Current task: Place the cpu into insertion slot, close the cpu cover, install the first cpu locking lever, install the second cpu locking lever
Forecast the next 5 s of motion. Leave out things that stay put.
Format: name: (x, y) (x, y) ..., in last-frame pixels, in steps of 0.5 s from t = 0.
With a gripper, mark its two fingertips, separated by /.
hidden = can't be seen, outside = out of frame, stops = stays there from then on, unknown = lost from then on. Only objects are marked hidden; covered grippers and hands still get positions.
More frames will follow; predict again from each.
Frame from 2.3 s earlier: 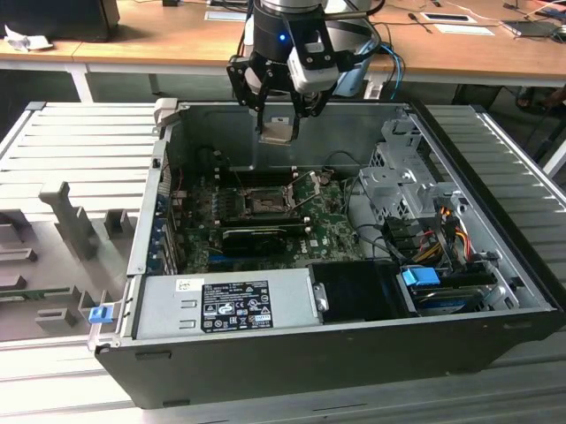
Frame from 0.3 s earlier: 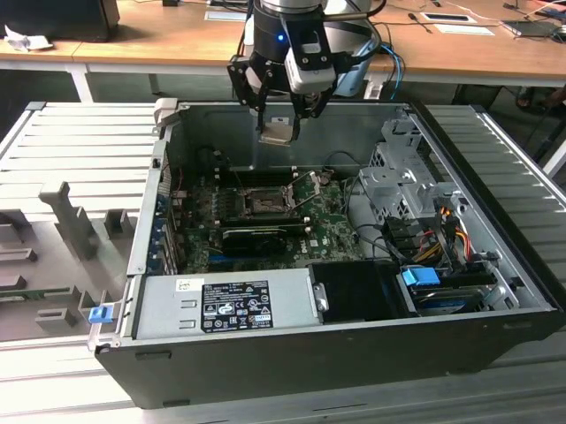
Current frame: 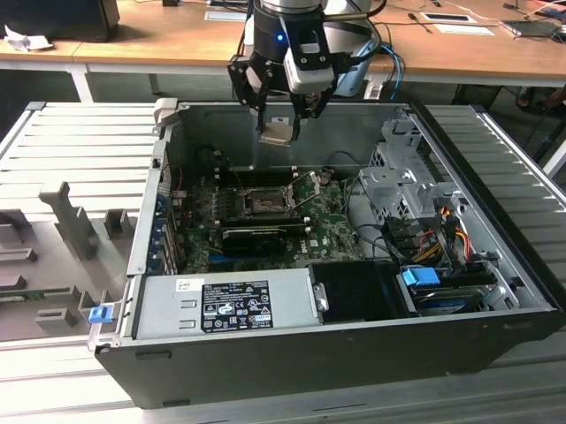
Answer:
gripper: (293, 137)/(264, 131) (293, 137)/(264, 131) (294, 137)/(265, 131) (294, 138)/(265, 131) (294, 139)/(267, 130) (295, 141)/(267, 133) (295, 144)/(267, 136) stops

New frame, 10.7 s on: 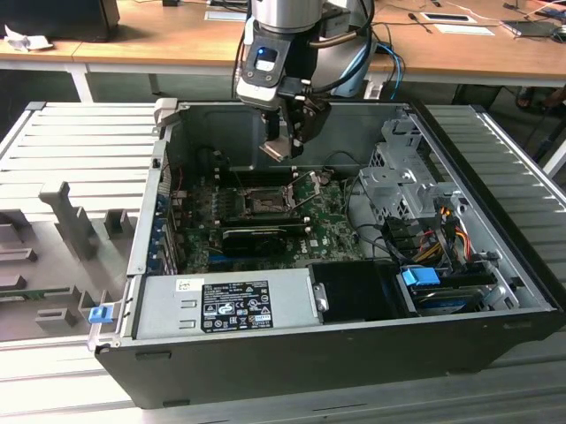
gripper: (294, 156)/(274, 141) (294, 156)/(275, 141) (294, 156)/(275, 141) (294, 157)/(276, 141) (294, 157)/(276, 141) (293, 159)/(278, 142) (293, 160)/(279, 143) (292, 161)/(281, 144) (292, 164)/(281, 146) stops

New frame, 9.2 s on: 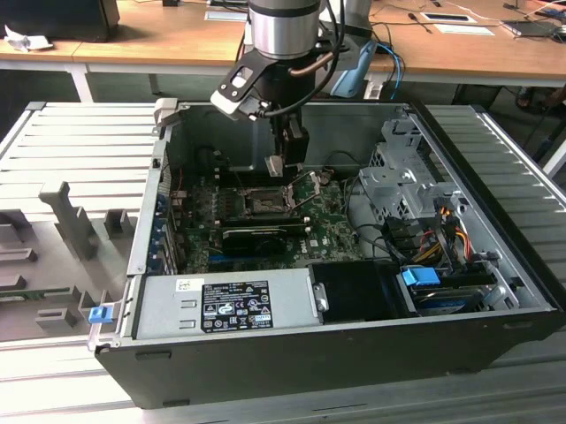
silver cpu chip: (281, 165) (281, 166) (281, 168) (281, 170) (281, 171) (281, 172) (280, 173) (280, 175) (280, 178) (280, 181) (279, 183)
gripper: (290, 176)/(283, 157) (289, 177)/(283, 158) (289, 178)/(283, 159) (289, 179)/(283, 160) (289, 180)/(283, 162) (289, 181)/(283, 163) (289, 183)/(283, 164) (288, 185)/(283, 166) (288, 188)/(283, 169) (287, 192)/(282, 173) (287, 194)/(282, 175)

